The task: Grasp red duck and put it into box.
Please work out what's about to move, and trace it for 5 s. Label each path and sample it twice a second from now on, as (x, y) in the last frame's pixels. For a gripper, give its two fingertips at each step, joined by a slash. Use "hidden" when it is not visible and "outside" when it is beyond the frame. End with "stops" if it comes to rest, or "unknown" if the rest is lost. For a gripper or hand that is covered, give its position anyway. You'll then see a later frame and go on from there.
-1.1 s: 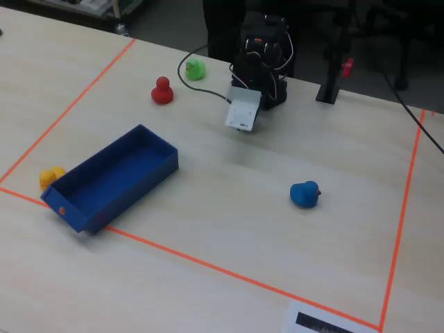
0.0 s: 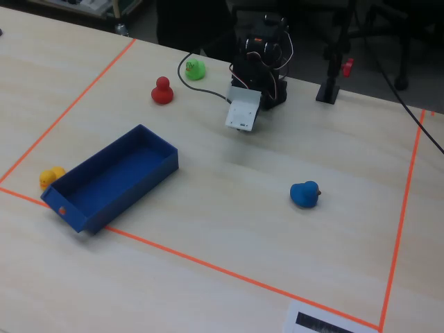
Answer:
black robot gripper: (239, 130)/(245, 131) (239, 130)/(245, 131) (237, 130)/(243, 131) (235, 130)/(242, 131) (214, 117)/(224, 121) (153, 82)/(162, 95) (135, 66)/(141, 83) (155, 68)/(157, 87) (158, 75)/(161, 92) (162, 78)/(164, 89) (157, 89)/(159, 96)

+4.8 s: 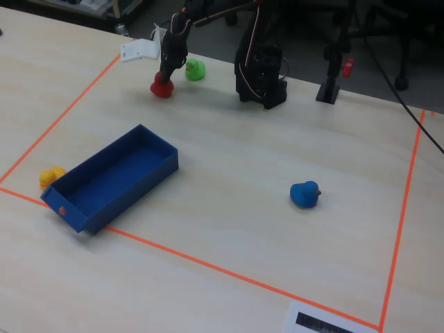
red rubber duck: (162, 85) (151, 117) (140, 148) (128, 173) (112, 174) (113, 181) stops
black robot gripper: (162, 76)/(164, 84) (150, 107)/(153, 115) (137, 138)/(142, 145) (125, 162)/(130, 170) (109, 162)/(115, 171) (111, 166)/(119, 178) (124, 120)/(129, 128) (202, 109)/(208, 112) (231, 124)/(238, 125) (237, 129)/(243, 130) (240, 130)/(246, 131)

